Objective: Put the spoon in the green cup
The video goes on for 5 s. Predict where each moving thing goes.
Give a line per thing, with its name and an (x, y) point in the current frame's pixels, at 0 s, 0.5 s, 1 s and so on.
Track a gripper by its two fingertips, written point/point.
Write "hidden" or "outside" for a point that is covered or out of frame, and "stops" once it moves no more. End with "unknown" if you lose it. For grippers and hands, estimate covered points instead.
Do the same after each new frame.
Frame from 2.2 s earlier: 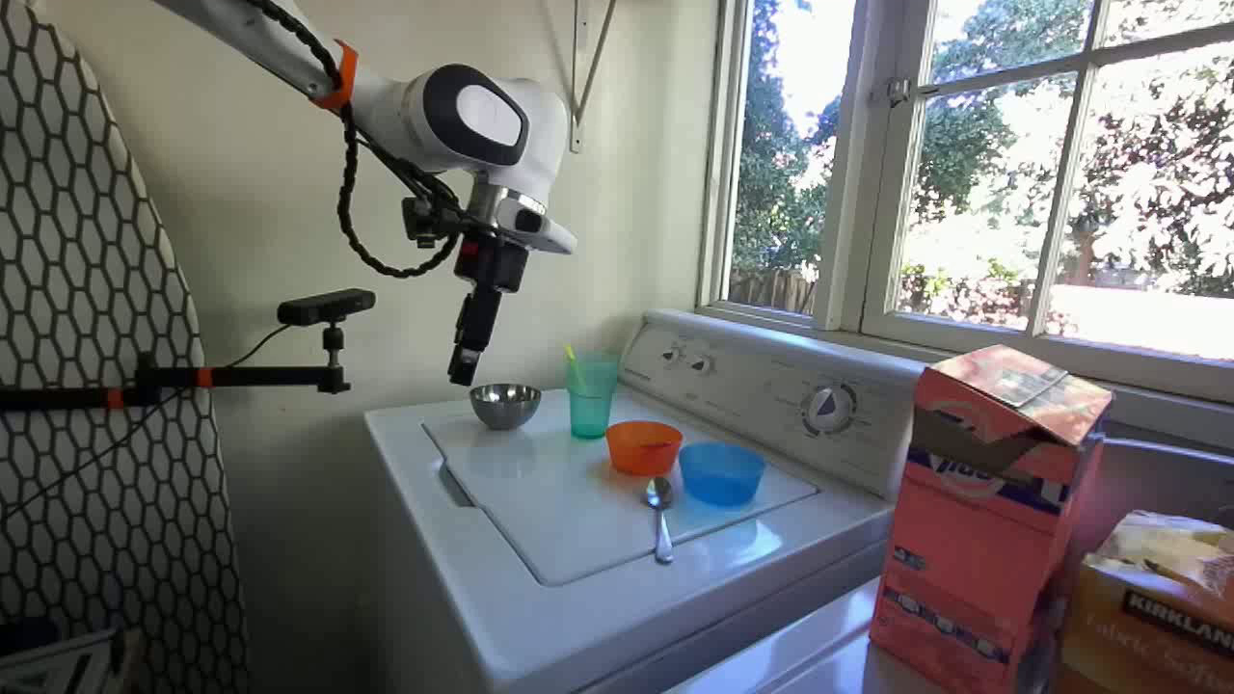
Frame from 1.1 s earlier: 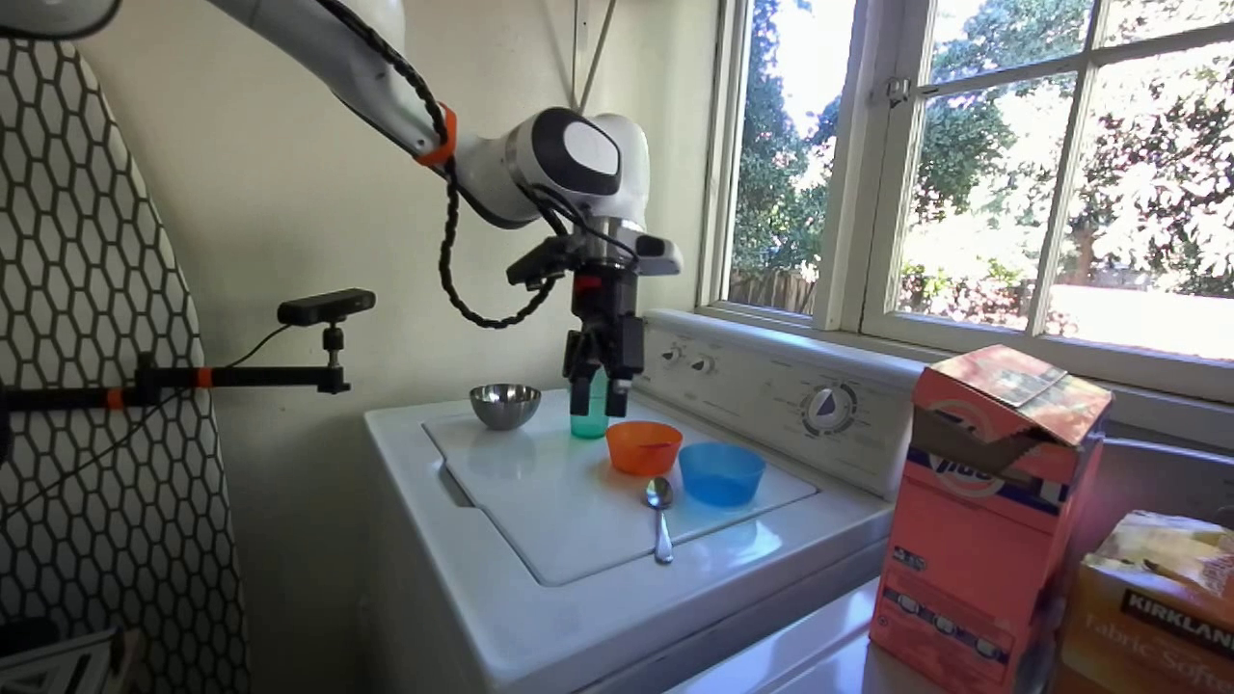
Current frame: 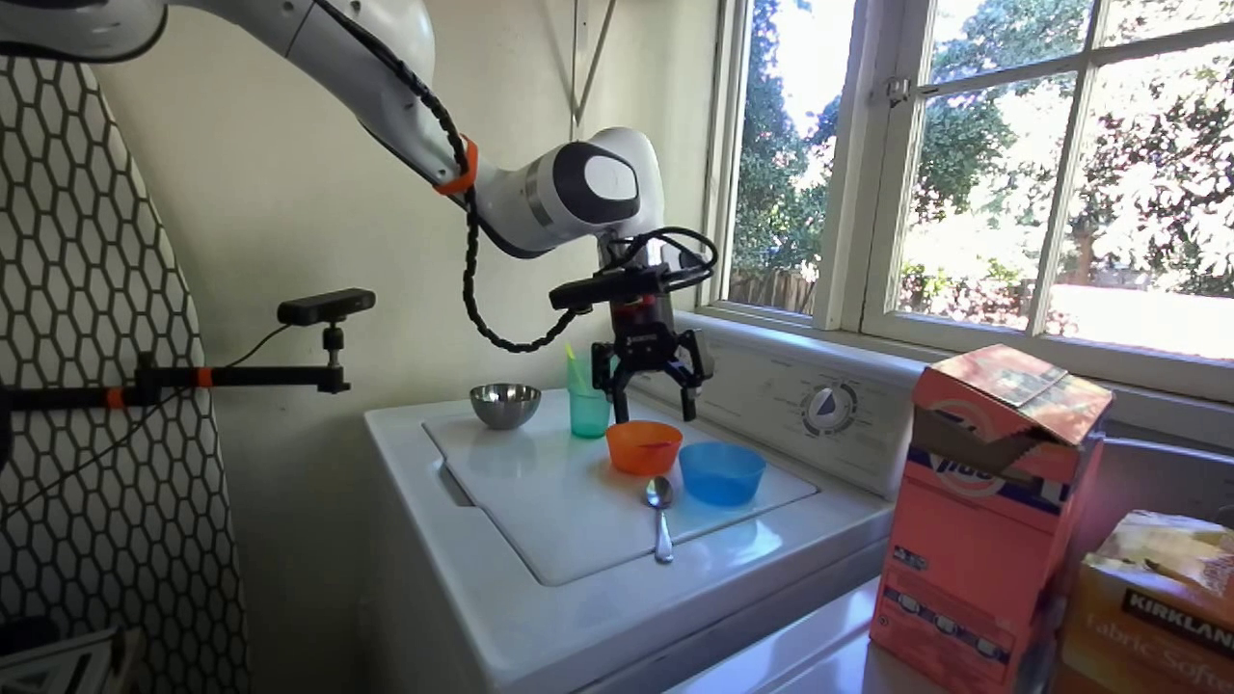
metal spoon: (659, 515) (659, 515) (659, 515) (663, 515) (668, 515) (671, 478) (649, 393) (624, 328) (623, 326) (596, 290) (565, 249)
gripper: (690, 420)/(627, 423) (709, 464)/(635, 469) (690, 517)/(619, 524) (676, 528)/(643, 533) (668, 530)/(660, 531) (683, 494)/(674, 496) (668, 396)/(661, 400) (650, 327)/(644, 332) (650, 327)/(643, 333) (603, 268)/(599, 274) (577, 246)/(573, 252)

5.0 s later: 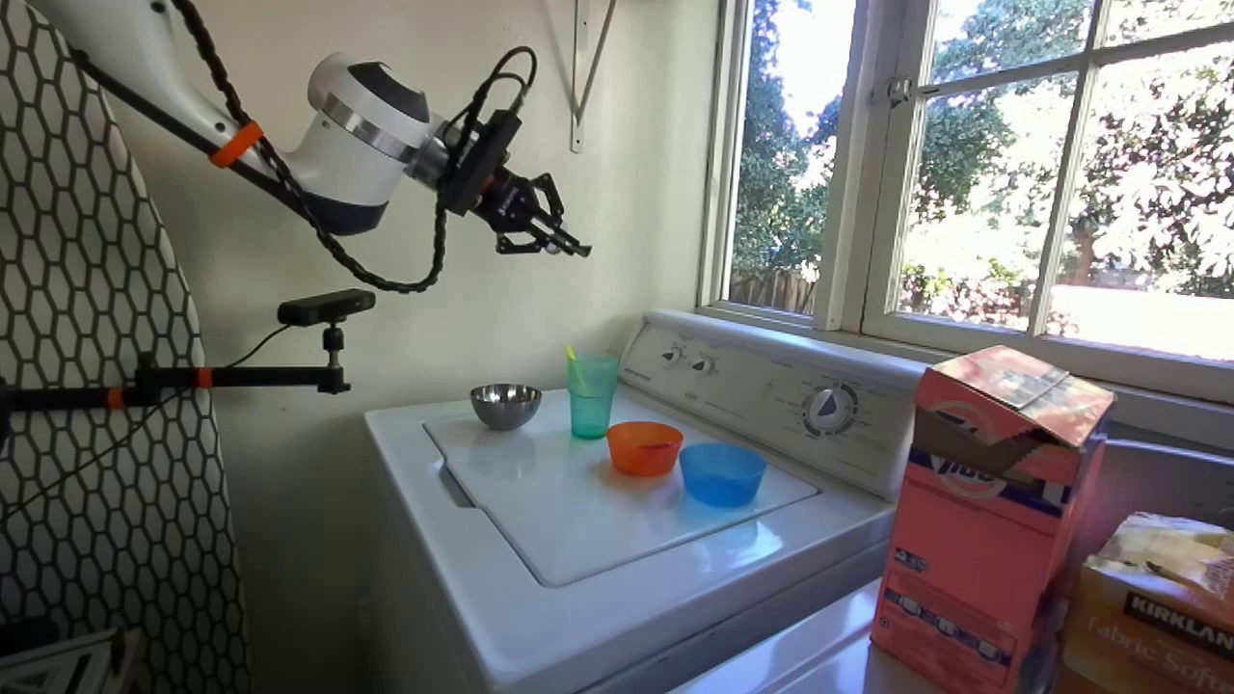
metal spoon: (565, 249) (584, 302) (598, 304) (601, 306) (606, 330) (604, 334) (607, 331) (609, 334) (606, 347) (600, 359) (596, 377)
gripper: (577, 246)/(573, 252) (600, 311)/(596, 316) (608, 304)/(604, 309) (614, 294)/(612, 299) (622, 321)/(619, 324) (617, 326)/(615, 329) (624, 309)/(623, 310) (621, 319)/(621, 321) (619, 331)/(619, 332) (613, 343)/(612, 343) (611, 343)/(609, 343)

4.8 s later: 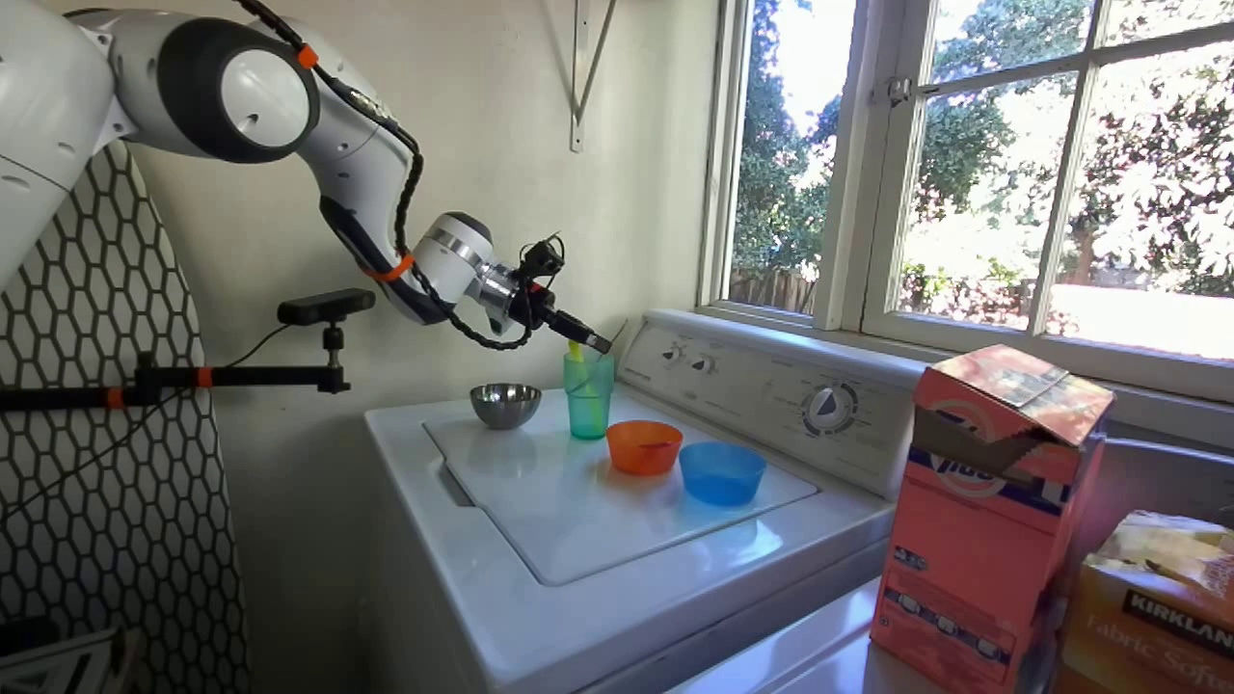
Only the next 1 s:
metal spoon: (598, 362) (594, 397) (594, 399)
gripper: (610, 346)/(609, 346) (614, 333)/(609, 334) (622, 313)/(609, 323)

